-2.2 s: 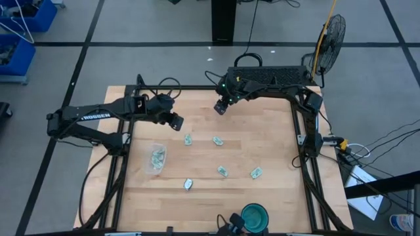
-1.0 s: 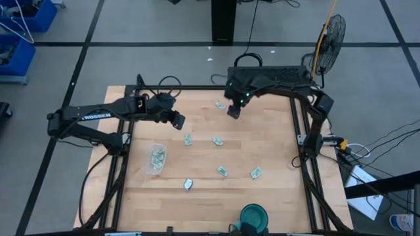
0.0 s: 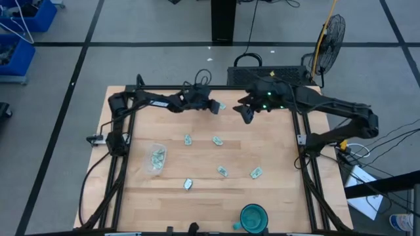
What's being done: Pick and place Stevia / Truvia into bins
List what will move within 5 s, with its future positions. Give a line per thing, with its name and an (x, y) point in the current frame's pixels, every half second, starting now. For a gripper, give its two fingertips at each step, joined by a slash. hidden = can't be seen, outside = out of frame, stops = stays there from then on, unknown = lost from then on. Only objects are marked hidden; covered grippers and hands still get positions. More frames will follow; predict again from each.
green sweetener packet: (220, 105) (220, 105) (220, 105) (220, 105) (220, 105) (220, 105) (220, 105) (220, 108) (220, 115) (235, 128) (234, 128)
teal mug: (253, 218) (253, 218) (253, 218) (253, 218) (255, 214) (259, 210) stops
robot's left gripper: (216, 103)/(219, 104) (212, 103)/(215, 107) (202, 94)/(205, 100) (188, 75)/(192, 81) (182, 69)/(187, 76) (182, 69)/(187, 75) (182, 69)/(187, 75) (182, 69)/(187, 75) (182, 69)/(187, 76) (182, 70)/(187, 76) (186, 77)/(191, 83)
robot's right gripper: (235, 108)/(239, 102) (234, 115)/(238, 111) (240, 110)/(245, 105) (222, 107)/(225, 104) (222, 101)/(222, 101) (220, 104)/(220, 104) (219, 103)/(219, 103) (221, 110)/(221, 110) (225, 124)/(225, 124) (224, 125)/(224, 125) (233, 128)/(237, 124)

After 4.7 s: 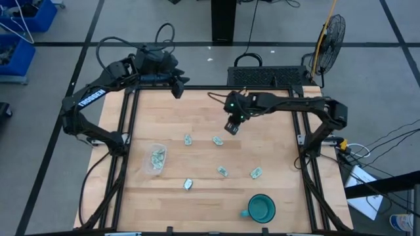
green sweetener packet: (235, 128) (233, 128) (230, 131) (226, 134) (225, 135) (225, 135) (223, 134) (217, 131) (216, 129) stops
robot's left gripper: (184, 72)/(189, 78) (188, 79)/(192, 86) (188, 80)/(193, 86) (186, 82)/(190, 88) (196, 110)/(200, 115) (200, 111)/(204, 115) (201, 113)/(205, 117) (210, 127)/(213, 130) (210, 124)/(213, 127) (212, 126)/(216, 129) (215, 128)/(215, 129)
robot's right gripper: (229, 122)/(230, 120) (236, 129)/(240, 125) (235, 131)/(238, 129) (229, 132)/(229, 132) (227, 134)/(228, 133) (228, 139)/(230, 136) (227, 138)/(227, 138) (220, 132)/(220, 132) (219, 130)/(219, 130) stops

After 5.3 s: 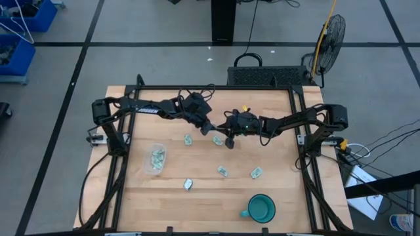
green sweetener packet: (213, 127) (182, 138) (161, 158) (158, 160) stops
robot's left gripper: (215, 129)/(215, 129) (184, 139)/(184, 139) (152, 155)/(152, 155) (148, 164)/(150, 166) (155, 160)/(157, 162) (179, 136)/(181, 139) (182, 131)/(184, 133) (182, 129)/(184, 131) stops
robot's right gripper: (216, 129)/(217, 127) (216, 132)/(217, 127) (216, 130)/(218, 126) (216, 130)/(218, 126) (215, 129)/(216, 125) (240, 151)/(240, 146) (258, 171)/(257, 166) (259, 172)/(258, 167) (259, 169)/(259, 169) (251, 168)/(251, 168) (252, 168)/(252, 168)

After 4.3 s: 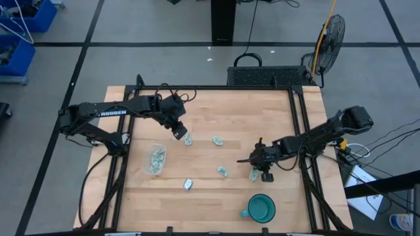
green sweetener packet: (254, 174) (252, 173) (250, 172) (245, 166) (235, 155) (234, 152) (231, 150) (226, 146) (225, 145) (221, 143) (185, 139)
robot's left gripper: (182, 127)/(183, 129) (183, 126)/(185, 128) (190, 130)/(192, 131) (203, 139)/(205, 141) (220, 145)/(220, 146) (222, 141)/(222, 145) (223, 144)/(222, 150) (227, 143)/(226, 150) (228, 146)/(228, 149) (225, 146)/(225, 146) (191, 137)/(191, 137)
robot's right gripper: (255, 169)/(255, 169) (252, 168)/(252, 168) (251, 168)/(251, 168) (247, 164)/(247, 164) (237, 150)/(237, 150) (238, 148)/(238, 148) (236, 148)/(236, 147) (231, 144)/(231, 144) (230, 143)/(230, 143) (230, 142)/(230, 139) (229, 139)/(230, 135)

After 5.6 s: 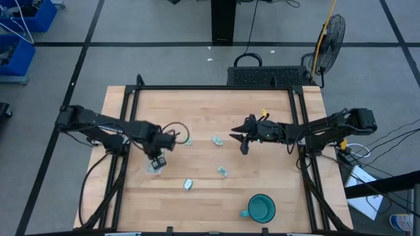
green sweetener packet: (222, 172) (222, 172) (222, 172) (222, 172) (222, 172) (223, 172) (224, 173) (223, 174) (216, 160) (210, 147) (204, 136)
robot's left gripper: (155, 155)/(155, 155) (152, 160)/(154, 164) (167, 148)/(168, 152) (170, 138)/(172, 142) (172, 135)/(174, 139) (172, 135)/(174, 139) (173, 135)/(174, 139) (173, 133)/(174, 137) (172, 133)/(175, 137) (200, 133)/(202, 136) (203, 135)/(205, 138)
robot's right gripper: (230, 134)/(231, 130) (229, 138)/(230, 134) (225, 151)/(224, 147) (226, 164)/(225, 160) (218, 168)/(217, 164) (220, 174)/(219, 170) (224, 176)/(222, 172) (227, 172)/(227, 172) (214, 149)/(214, 149) (205, 133)/(205, 133) (205, 131)/(205, 131)

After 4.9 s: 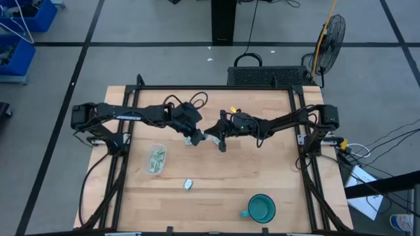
green sweetener packet: (204, 136) (205, 136) (203, 136) (200, 135) (197, 134) (179, 143) (157, 158) stops
robot's left gripper: (203, 136)/(205, 139) (201, 135)/(203, 138) (204, 133)/(206, 136) (205, 133)/(207, 136) (205, 133)/(205, 134) (168, 141)/(168, 141) (156, 155)/(156, 155) (156, 151)/(159, 153) (159, 146)/(162, 149) stops
robot's right gripper: (205, 131)/(205, 131) (207, 131)/(207, 131) (204, 131)/(204, 131) (204, 128)/(204, 128) (204, 127)/(204, 126) (204, 128)/(204, 124) (207, 123)/(207, 120) (212, 130)/(213, 126) (214, 143)/(214, 137) (218, 146)/(217, 141) (218, 145)/(217, 139)

